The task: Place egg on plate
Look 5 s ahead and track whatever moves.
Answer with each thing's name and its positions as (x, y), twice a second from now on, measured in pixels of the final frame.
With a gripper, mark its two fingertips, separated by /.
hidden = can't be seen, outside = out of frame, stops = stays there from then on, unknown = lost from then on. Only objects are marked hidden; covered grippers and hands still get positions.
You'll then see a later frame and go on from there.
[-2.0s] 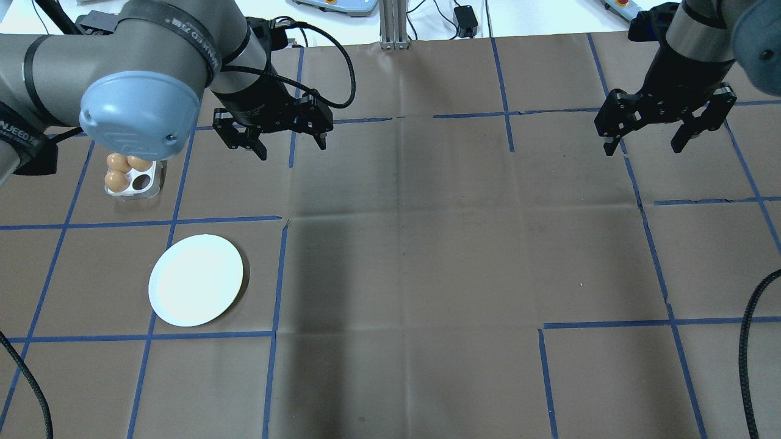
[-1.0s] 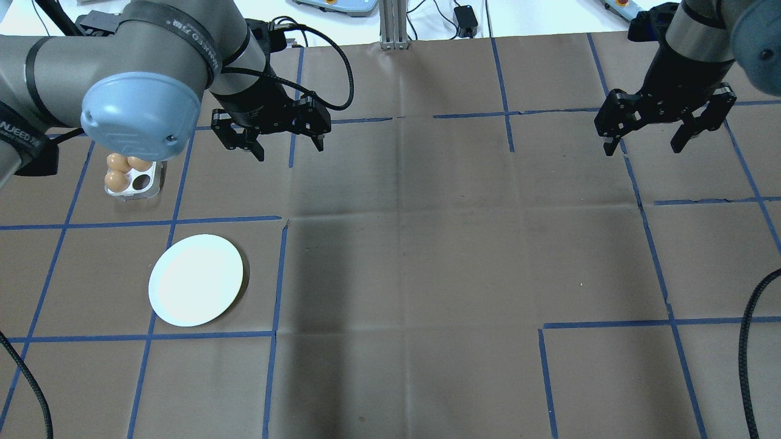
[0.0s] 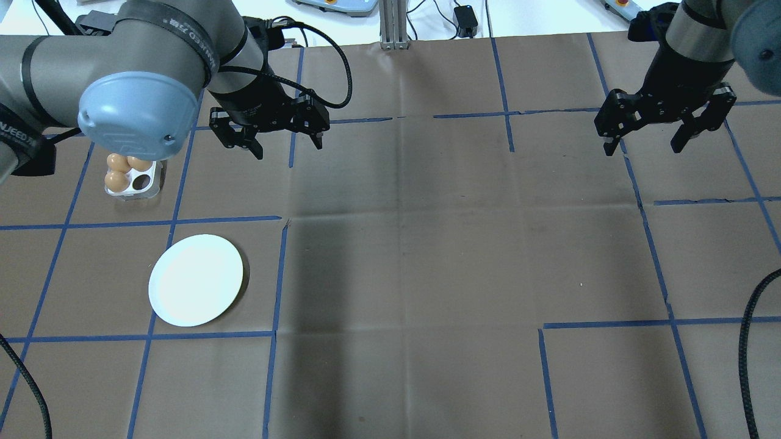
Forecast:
robot's left gripper: (262, 154)/(317, 145) (234, 149)/(286, 140) (149, 164)/(198, 153) (83, 195)/(129, 179) (63, 206)/(109, 191) (72, 198)/(115, 187) (84, 195)/(123, 185) (87, 194)/(124, 185) (92, 190)/(127, 181) (102, 188)/(129, 182) (114, 185)/(124, 183)

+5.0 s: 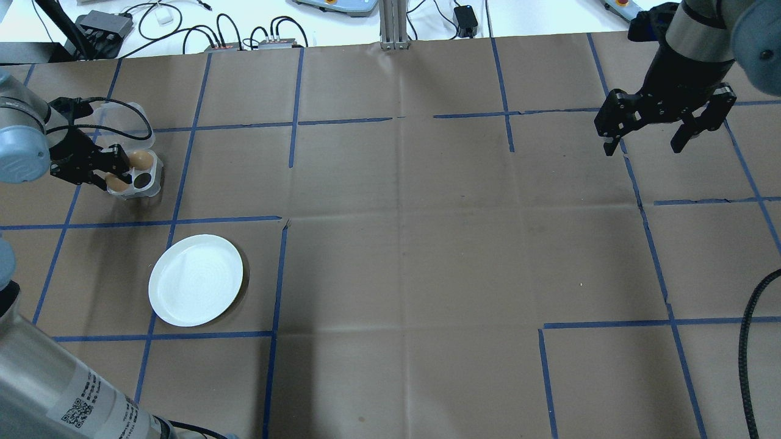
brown egg: (117, 182) (118, 178) (111, 172) (128, 179) (169, 237) (182, 264) (201, 249) (212, 248) stops
robot's left gripper: (114, 186)/(124, 183) (117, 181)/(121, 180) (111, 173)/(115, 172) (129, 180)/(134, 179) (169, 239)/(175, 238) (158, 269)/(198, 257) (140, 237)/(183, 228) (114, 170)/(150, 177) (101, 143)/(124, 166) (110, 144)/(123, 172) (117, 145)/(127, 170)

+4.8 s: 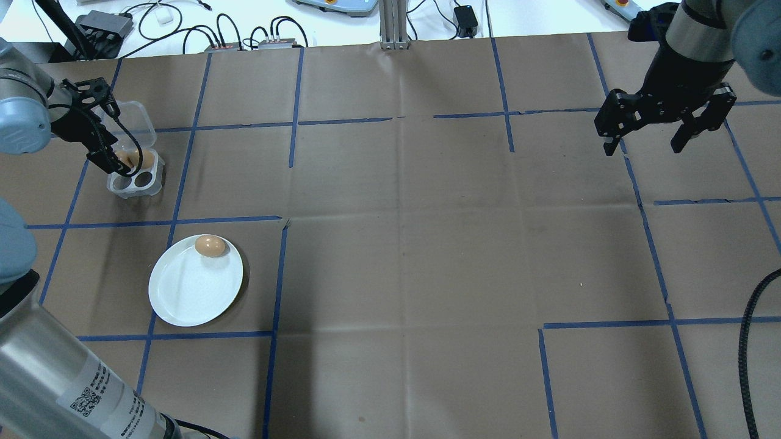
brown egg: (122, 160) (124, 160) (124, 160) (124, 160) (121, 163) (103, 157) (118, 186) (165, 251) (204, 265) (215, 265) (217, 265)
robot's left gripper: (115, 144)/(126, 171) (120, 149)/(129, 171) (121, 151)/(130, 174) (121, 157)/(126, 171) (118, 166)/(118, 166) (99, 158)/(99, 158) (119, 193)/(119, 193) (157, 247)/(167, 254) (167, 250)/(184, 263) (144, 196)/(167, 210) (116, 173)/(153, 168)

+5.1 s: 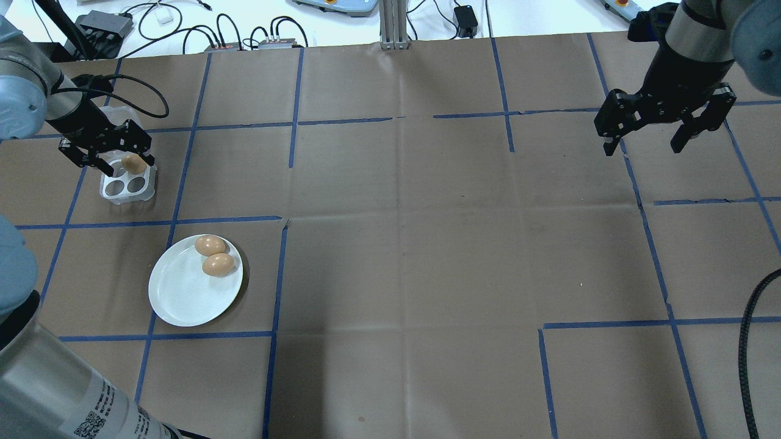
brown egg: (135, 163) (135, 163) (135, 163) (135, 163) (135, 163) (130, 164) (126, 160) (132, 185) (167, 246) (186, 265) (175, 270)
robot's left gripper: (113, 173)/(151, 163) (113, 168)/(148, 152) (114, 165)/(149, 153) (118, 164)/(150, 156) (125, 167)/(146, 162) (130, 167)/(136, 166) (120, 154)/(124, 153) (130, 189)/(134, 187) (149, 259)/(180, 246) (148, 263)/(190, 247) (136, 219)/(180, 207)

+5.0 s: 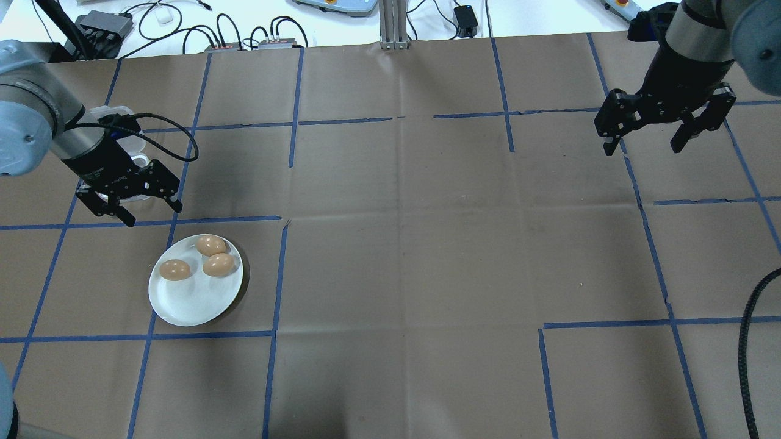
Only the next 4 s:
brown egg: (174, 270) (180, 280) (174, 284) (164, 295) stops
robot's left gripper: (136, 222)/(180, 210) (185, 171)/(234, 168) (190, 156)/(246, 153) (182, 152)/(241, 150) (180, 155)/(239, 152) (179, 155)/(238, 148) (178, 156)/(236, 148) stops

